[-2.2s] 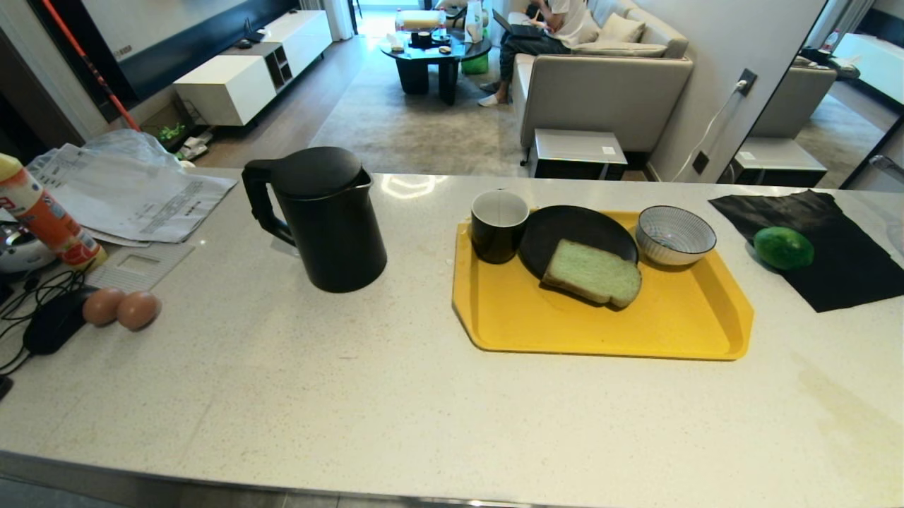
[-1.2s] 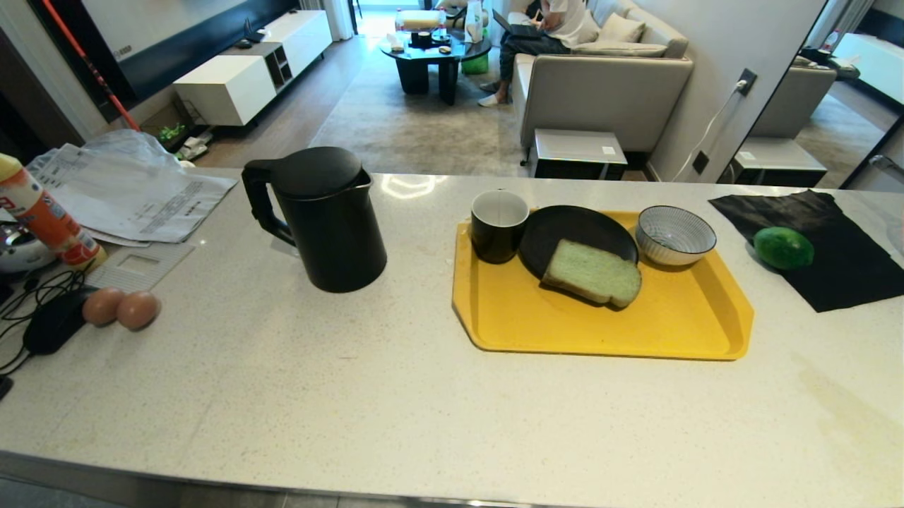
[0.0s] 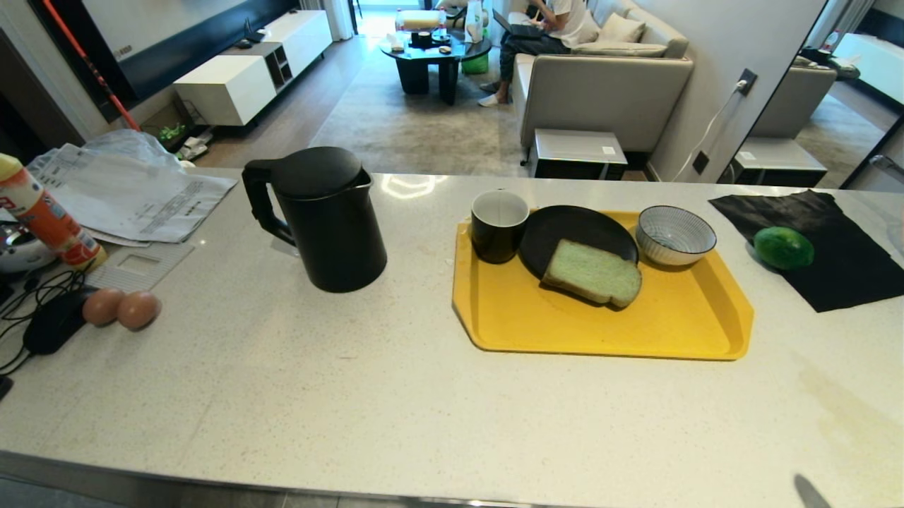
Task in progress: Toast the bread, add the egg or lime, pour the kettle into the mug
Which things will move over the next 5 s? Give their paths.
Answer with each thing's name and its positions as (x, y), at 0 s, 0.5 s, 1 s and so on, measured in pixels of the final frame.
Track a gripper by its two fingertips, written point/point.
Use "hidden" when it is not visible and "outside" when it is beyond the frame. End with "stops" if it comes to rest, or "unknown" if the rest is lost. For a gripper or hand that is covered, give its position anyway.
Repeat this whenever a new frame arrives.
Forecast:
robot's right gripper: outside outside (836, 261)/(837, 262) (739, 259)/(739, 260) (734, 265)/(735, 266) (707, 275)/(736, 297) (667, 256)/(698, 298) (645, 260)/(680, 305) (628, 265)/(664, 309) (620, 257)/(653, 304) (610, 259)/(643, 307)

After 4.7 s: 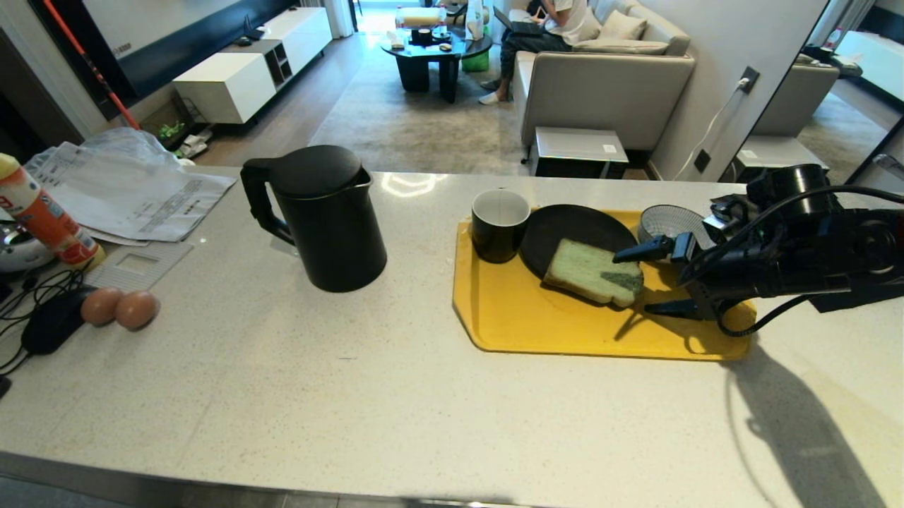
slice of green bread: (592, 274) (592, 274) (592, 274) (592, 274) (592, 274) (592, 274) (591, 273) (590, 270) (589, 268) (601, 269) (634, 238)
robot's right gripper: (617, 257)/(650, 305) (608, 259)/(640, 307) (607, 259)/(639, 307) (606, 260)/(639, 308) (604, 257)/(636, 306) (601, 251)/(630, 303) (603, 245)/(629, 296) (619, 265)/(629, 284) (627, 276)/(627, 277) (640, 263)/(641, 265) (682, 219)/(683, 222)

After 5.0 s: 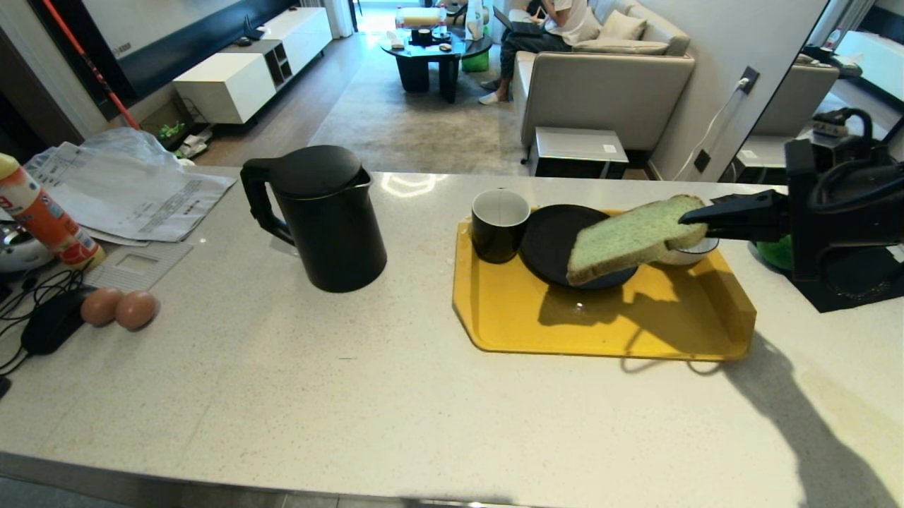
slice of green bread: (634, 238) (742, 196) (791, 193) (836, 192) (877, 192) (887, 195) (894, 201) (898, 205) hidden hidden hidden
robot's right gripper: (682, 219)/(683, 222) (816, 171)/(815, 174) outside outside outside outside outside outside stops

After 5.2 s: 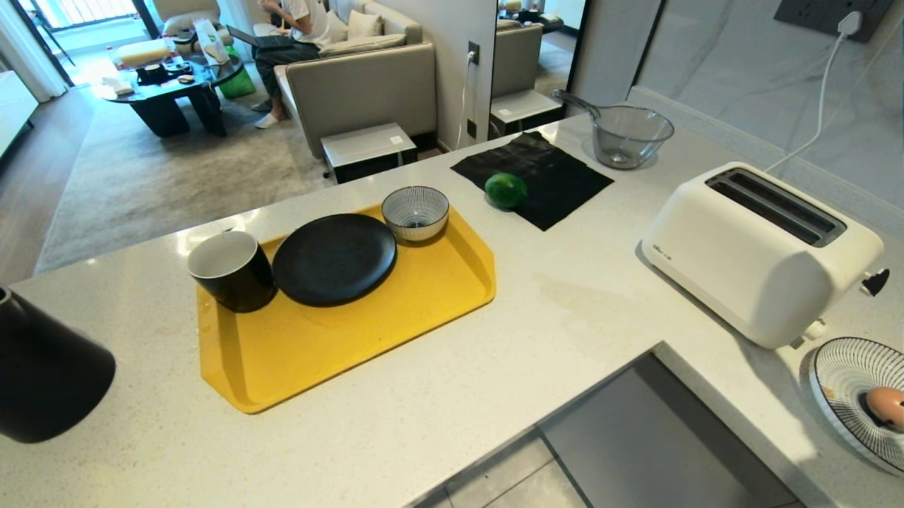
slice of green bread: hidden hidden (887, 130) (874, 109) (873, 88) (884, 69) (890, 61) (891, 64) (893, 66) stops

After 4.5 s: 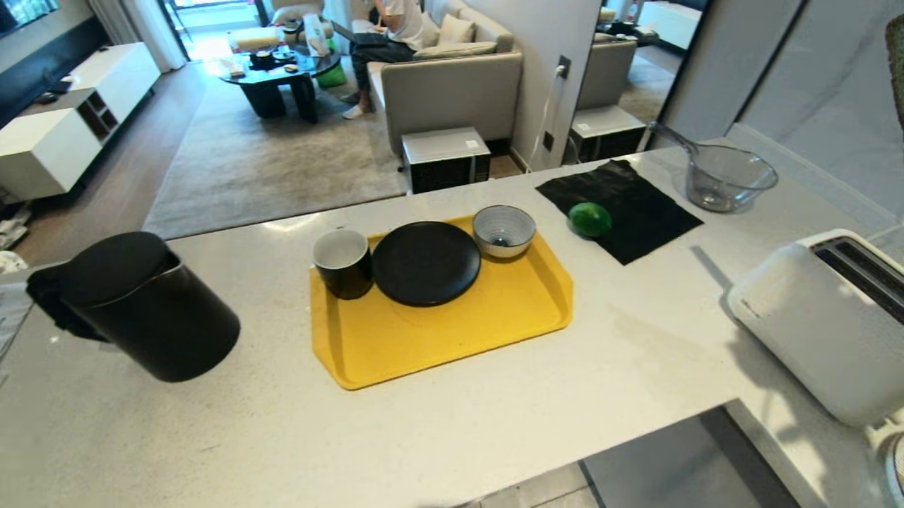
slice of green bread: (898, 64) (898, 70) (897, 76) (897, 82) (896, 78) (896, 84) (895, 97) (894, 109) hidden hidden hidden

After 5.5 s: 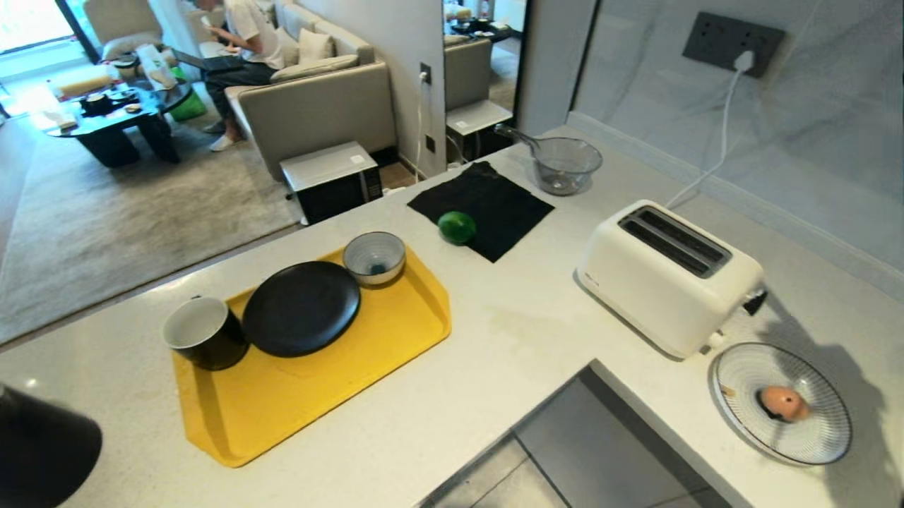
slice of green bread: hidden hidden (893, 107) (874, 63) (811, 40) (732, 84) (684, 102) (672, 99) (664, 105) (640, 135) (634, 143)
robot's right gripper: outside outside outside outside (883, 22)/(885, 20) (769, 90)/(771, 88) (724, 99)/(726, 98) (724, 89)/(725, 88) (710, 96)/(711, 95) (684, 125)/(685, 123) (673, 139)/(675, 138)

